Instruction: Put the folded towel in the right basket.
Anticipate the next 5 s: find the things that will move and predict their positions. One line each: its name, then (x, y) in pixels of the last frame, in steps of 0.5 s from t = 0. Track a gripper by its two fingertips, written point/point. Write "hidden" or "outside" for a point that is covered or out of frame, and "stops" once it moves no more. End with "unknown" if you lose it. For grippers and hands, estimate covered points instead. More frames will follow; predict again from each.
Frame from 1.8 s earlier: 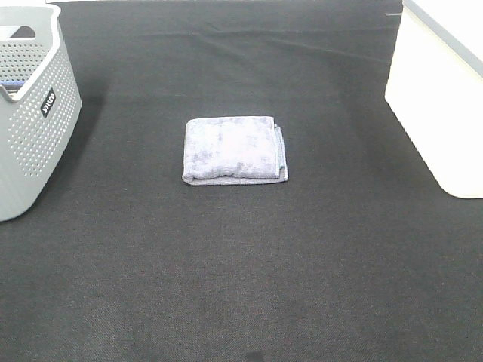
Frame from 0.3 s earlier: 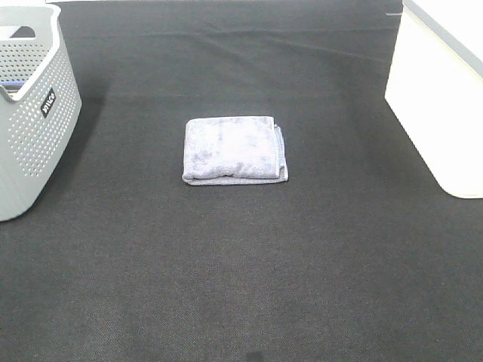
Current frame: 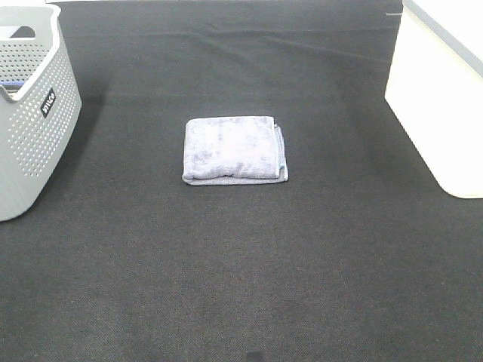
black robot gripper: outside outside outside outside outside outside outside (322, 54)/(368, 55) (291, 90)/(332, 97) (270, 126)/(305, 135) (260, 145)/(292, 154)

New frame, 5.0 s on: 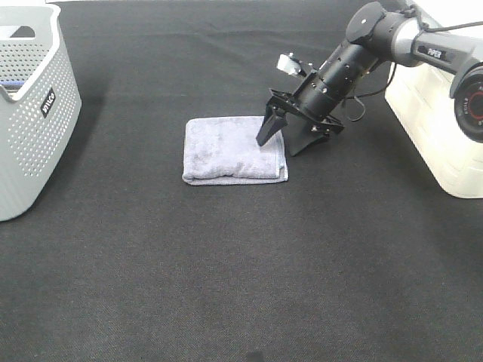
folded lavender towel: (235, 150) (236, 146) (249, 107) (283, 37) hidden hidden hidden hidden hidden hidden hidden
black robot gripper: (260, 145)/(292, 154) (261, 142)/(277, 142) (261, 91)/(269, 88) outside outside outside outside outside outside outside outside

